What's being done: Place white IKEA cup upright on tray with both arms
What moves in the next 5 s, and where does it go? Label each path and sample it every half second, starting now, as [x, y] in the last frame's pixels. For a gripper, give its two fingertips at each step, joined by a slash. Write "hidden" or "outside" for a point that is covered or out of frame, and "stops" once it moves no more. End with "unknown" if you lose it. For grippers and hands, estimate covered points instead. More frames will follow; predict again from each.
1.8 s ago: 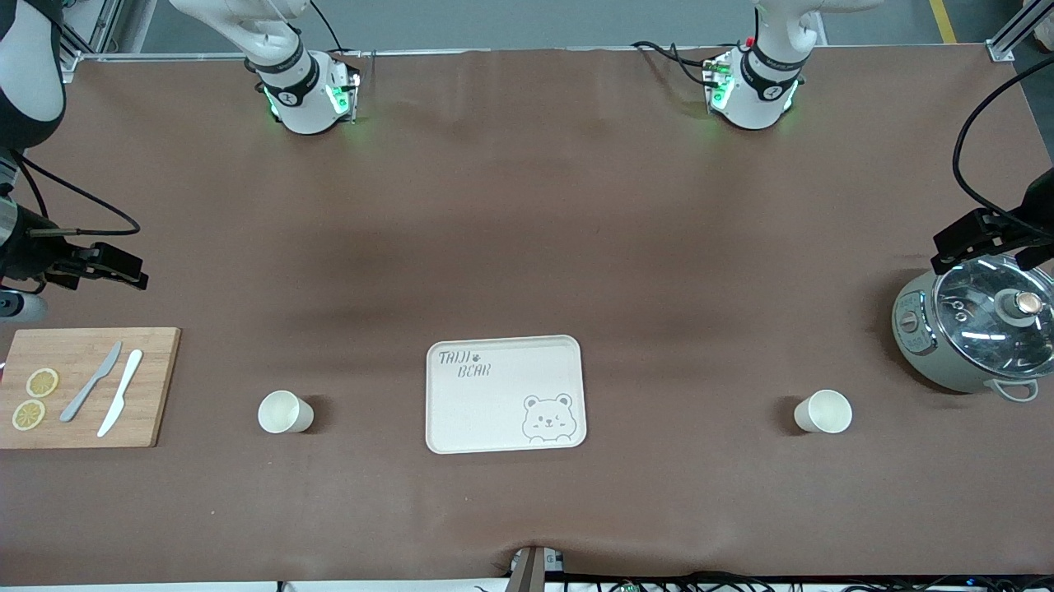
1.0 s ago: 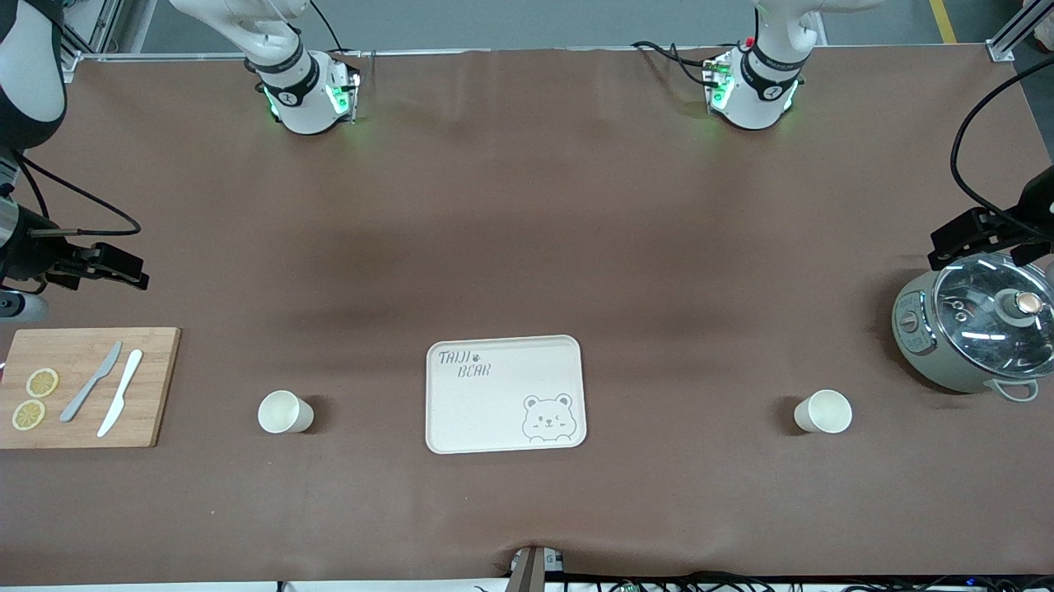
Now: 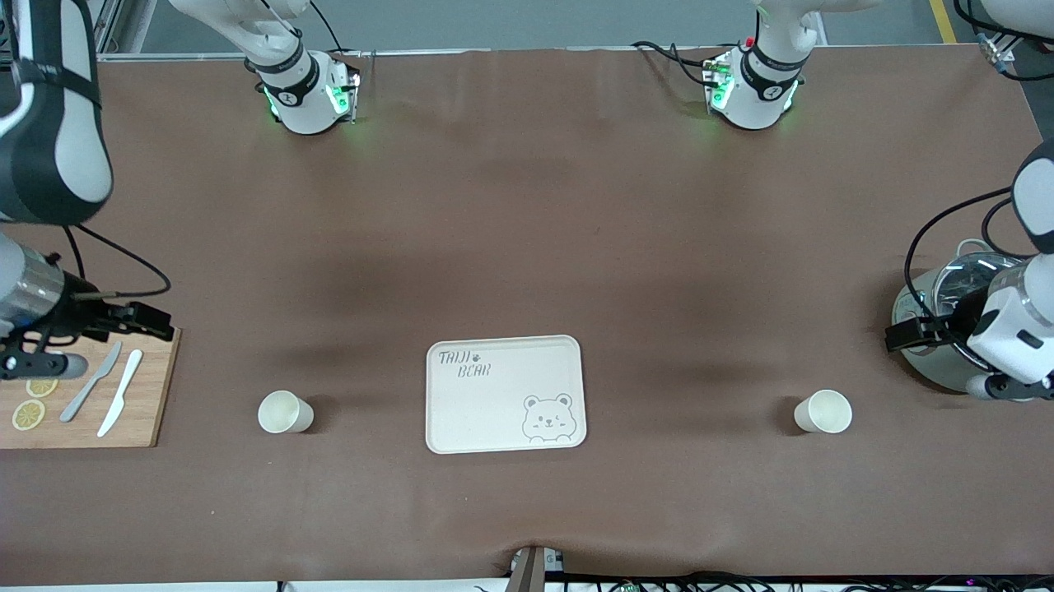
white cup: [822, 413] [822, 413] [822, 413] [822, 413] [822, 413] [822, 411] [823, 416] [805, 425] [752, 425] [691, 418] [629, 410]
robot's left gripper: [890, 346]/[953, 342] [887, 393]/[945, 388] [857, 413]/[909, 409] [829, 411]/[877, 408] [821, 410]/[866, 407] [834, 411]/[847, 410] [840, 414]/[841, 414] [826, 425]/[828, 425] [764, 421]/[766, 420] [706, 411]/[707, 409] [640, 401]/[642, 400]
robot's right gripper: [111, 336]/[170, 335] [151, 381]/[204, 380] [186, 405]/[235, 404] [198, 415]/[245, 415] [212, 418]/[258, 417] [231, 420]/[276, 418] [241, 423]/[285, 420] [245, 422]/[288, 420] [264, 423]/[278, 422] [272, 423]/[275, 423] [276, 421]/[278, 421]

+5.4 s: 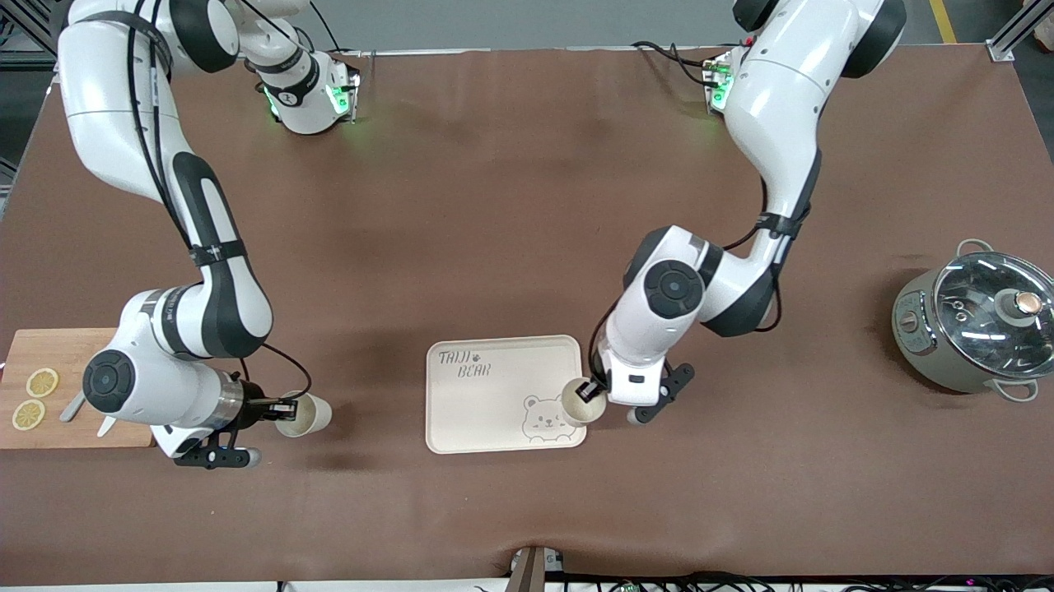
white cup: [303, 414] [370, 404] [435, 393] [470, 389] stops
white cup: [581, 401] [555, 390] stops
robot's left gripper: [593, 391]/[595, 390] [564, 380]/[565, 379] [559, 374]/[560, 373] [555, 384]/[569, 370] [556, 401]/[588, 369] [616, 404]/[653, 372] [690, 386]/[736, 362] [764, 362]/[819, 347] [836, 335]/[897, 327] [869, 315]/[934, 310] [897, 301]/[967, 295]
robot's right gripper: [290, 414]/[292, 414] [359, 401]/[361, 402] [433, 386]/[435, 387] [460, 384]/[462, 385] [462, 385]/[465, 387] [443, 382]/[476, 395] [403, 352]/[448, 369] [280, 265]/[337, 277] [104, 250]/[166, 254] [54, 261]/[116, 263] [50, 263]/[114, 264]

